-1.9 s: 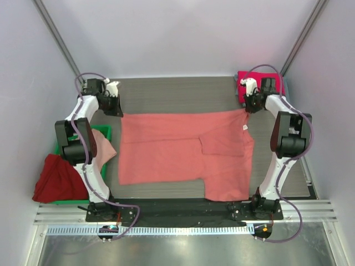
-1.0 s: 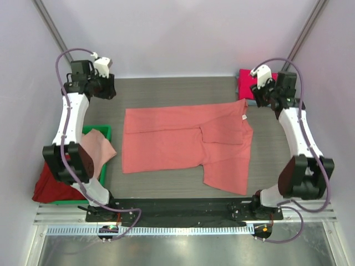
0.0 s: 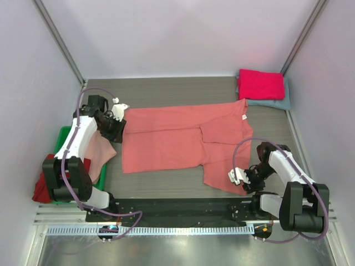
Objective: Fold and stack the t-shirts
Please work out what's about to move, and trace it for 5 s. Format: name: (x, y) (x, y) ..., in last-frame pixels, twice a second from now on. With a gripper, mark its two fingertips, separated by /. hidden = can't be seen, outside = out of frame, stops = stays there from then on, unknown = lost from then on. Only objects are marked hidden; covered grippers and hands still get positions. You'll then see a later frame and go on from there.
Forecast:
salmon t-shirt: (191, 142) (191, 142) (191, 142) (191, 142) (191, 142) (191, 142) (191, 141) (193, 137) (191, 131) (190, 127) (189, 126)
robot's left gripper: (117, 139)/(122, 142) (115, 138)/(120, 141) (113, 148)/(118, 151) (117, 166)/(120, 169) (122, 169)/(124, 172) (124, 170)/(126, 173) (124, 173)/(124, 173) (128, 158)/(128, 158) (129, 138)/(129, 138) (125, 132)/(125, 132) (126, 129)/(126, 129)
robot's right gripper: (247, 193)/(244, 187) (246, 198)/(243, 192) (241, 194)/(241, 194) (242, 185)/(242, 185) (243, 185)/(243, 185) (242, 185)/(242, 185) (242, 181)/(242, 181) (246, 154)/(246, 154) (248, 131)/(248, 131) (239, 110)/(239, 110) (237, 104)/(237, 104)

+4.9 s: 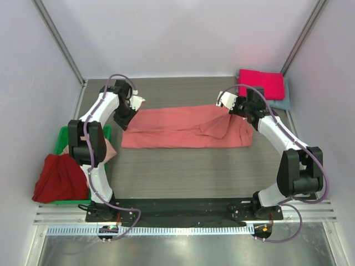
robot's left gripper: (126, 130)/(126, 130) (122, 130)/(122, 130) (119, 125)/(123, 127) (129, 128)/(130, 129) (129, 135)/(129, 136) (129, 135)/(129, 136) (129, 135)/(129, 136) (128, 131)/(129, 132) (134, 136)/(134, 136) stops
robot's right gripper: (237, 105)/(237, 105) (236, 98)/(236, 98) (231, 90)/(235, 84) (223, 116)/(226, 109) (218, 126)/(220, 119) (216, 131)/(217, 124) (213, 118)/(214, 116) (209, 103)/(213, 95) (212, 127)/(214, 119) (211, 130)/(213, 123) (213, 125)/(214, 124)

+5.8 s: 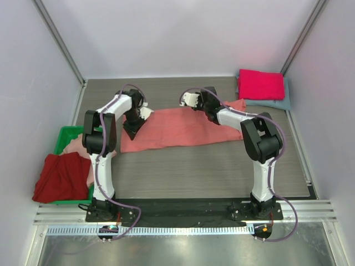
salmon t-shirt: (186, 126) (186, 126) (186, 126) (186, 127) (186, 127) (186, 127) (186, 127) (186, 127) (186, 127) (186, 128) (184, 134)
robot's left gripper: (133, 140)/(133, 140) (132, 141)/(132, 141) (132, 143)/(132, 143) (132, 143)/(132, 143) (131, 143)/(131, 143) (130, 143)/(130, 143) (123, 143)/(125, 146) (123, 142)/(126, 147) (125, 146)/(127, 151) (125, 150)/(125, 150) (121, 159)/(121, 160)
robot's right gripper: (206, 102)/(208, 96) (236, 108)/(240, 102) (242, 130)/(246, 127) (245, 136)/(248, 133) (247, 140)/(247, 139) (252, 138)/(253, 137) (252, 128)/(254, 126) (249, 122)/(251, 120) (246, 127)/(249, 124) (242, 123)/(244, 120) (227, 111)/(229, 108)

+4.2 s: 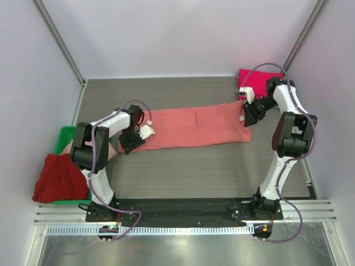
salmon t-shirt: (186, 127) (187, 129) (182, 138) (180, 139) (173, 132) (176, 133) (176, 135) (176, 135) (178, 135) (184, 133) (184, 133)
robot's left gripper: (124, 149)/(127, 154) (125, 154)/(125, 154) (116, 167)/(116, 167) (118, 167)/(118, 167) (137, 172)/(138, 173) (177, 175)/(177, 178) (173, 175)/(173, 178) (170, 180)/(170, 182) (179, 181)/(179, 183) (193, 180)/(194, 183) (175, 135)/(185, 153)
robot's right gripper: (244, 126)/(247, 123) (236, 117)/(239, 114) (225, 116)/(227, 113) (217, 122)/(219, 119) (204, 98)/(206, 94) (189, 80)/(196, 73) (195, 68)/(204, 62) (196, 101)/(203, 95) (193, 97)/(200, 92) (189, 95)/(196, 90) (216, 71)/(228, 69)

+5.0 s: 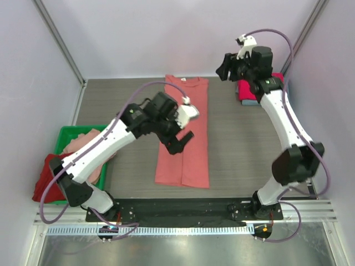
salmon t-shirt: (184, 133) (184, 133) (184, 133) (184, 133) (184, 133) (184, 133) (184, 132) (185, 123) (186, 117) (186, 113) (186, 111)
robot's left gripper: (171, 134)/(182, 151) (149, 154)/(161, 149) (147, 181)/(154, 177) (151, 180)/(156, 177) (154, 180)/(158, 178) (156, 179)/(157, 179) (155, 177)/(155, 177) (157, 157)/(157, 157) (160, 138)/(160, 138) (164, 123)/(164, 123) (163, 118)/(163, 118)
robot's right gripper: (216, 73)/(227, 71) (209, 152)/(217, 157) (208, 179)/(217, 184) (204, 183)/(213, 188) (205, 184)/(211, 187) (204, 183)/(208, 186) (207, 181)/(207, 181) (210, 163)/(210, 163) (209, 137)/(210, 137) (208, 124)/(208, 124) (207, 119)/(208, 119)

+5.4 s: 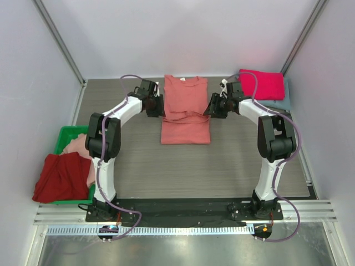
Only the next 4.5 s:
salmon t-shirt: (186, 111) (186, 111) (186, 111) (186, 111) (186, 111) (186, 111) (186, 111) (187, 112) (191, 115) (191, 119)
robot's left gripper: (159, 116)/(165, 115) (149, 136)/(160, 133) (158, 147)/(166, 140) (160, 145)/(167, 140) (163, 144)/(167, 141) (164, 144)/(166, 142) (165, 144)/(166, 143) (165, 142)/(165, 142) (168, 135)/(168, 135) (166, 138)/(166, 138)
robot's right gripper: (205, 114)/(212, 116) (214, 134)/(221, 138) (211, 141)/(216, 146) (207, 138)/(212, 144) (205, 138)/(209, 143) (205, 141)/(210, 146) (205, 142)/(209, 146) (207, 143)/(207, 143) (211, 148)/(211, 148) (214, 145)/(214, 146)

